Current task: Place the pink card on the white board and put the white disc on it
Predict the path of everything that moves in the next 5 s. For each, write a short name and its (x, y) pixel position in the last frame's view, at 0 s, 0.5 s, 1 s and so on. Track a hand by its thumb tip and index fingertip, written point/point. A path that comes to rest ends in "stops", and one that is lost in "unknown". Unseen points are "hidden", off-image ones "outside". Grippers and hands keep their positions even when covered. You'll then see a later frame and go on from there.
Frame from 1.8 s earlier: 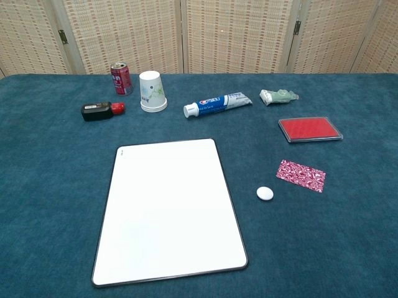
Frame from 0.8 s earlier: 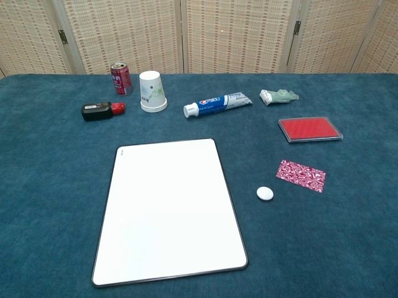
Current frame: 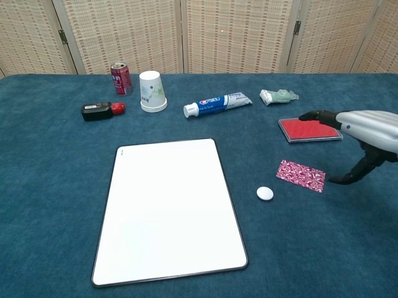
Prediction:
pink patterned card: (301, 176) (301, 176) (301, 176) (305, 170) (310, 166) (310, 166) (310, 166) (310, 166) (310, 167) (312, 167) (297, 161)
silver and black robot hand: (330, 180)/(300, 118) (310, 185)/(284, 129) (304, 189)/(278, 134) (310, 185)/(287, 132) (327, 178)/(303, 125) (329, 177)/(310, 146) (323, 180)/(305, 151) (321, 180)/(306, 154) (319, 181)/(307, 156) (321, 179)/(309, 156) (309, 173)/(294, 148)

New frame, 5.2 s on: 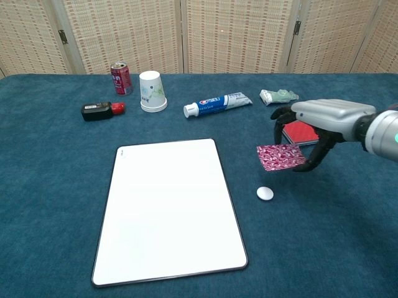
pink patterned card: (282, 157) (211, 171) (182, 193) stops
white disc: (265, 193) (265, 193) (265, 193) (265, 193) (265, 193) (265, 193) (265, 193) (266, 193) (237, 179) (194, 182) (183, 189)
silver and black robot hand: (294, 169)/(278, 144) (224, 181)/(205, 153) (199, 192)/(169, 154) (239, 187)/(212, 154) (268, 204)/(244, 177) (271, 202)/(252, 183) (270, 201)/(256, 188) (271, 201)/(259, 188) (243, 187)/(231, 174) (199, 190)/(188, 177) (198, 184)/(172, 154)

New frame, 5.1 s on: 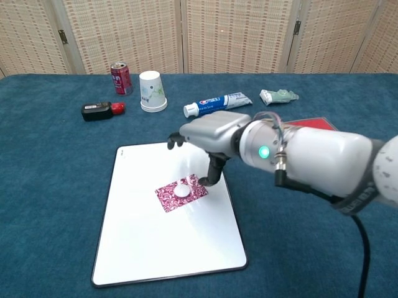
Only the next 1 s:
silver and black robot hand: (200, 182)/(170, 148) (340, 126)/(309, 70) outside

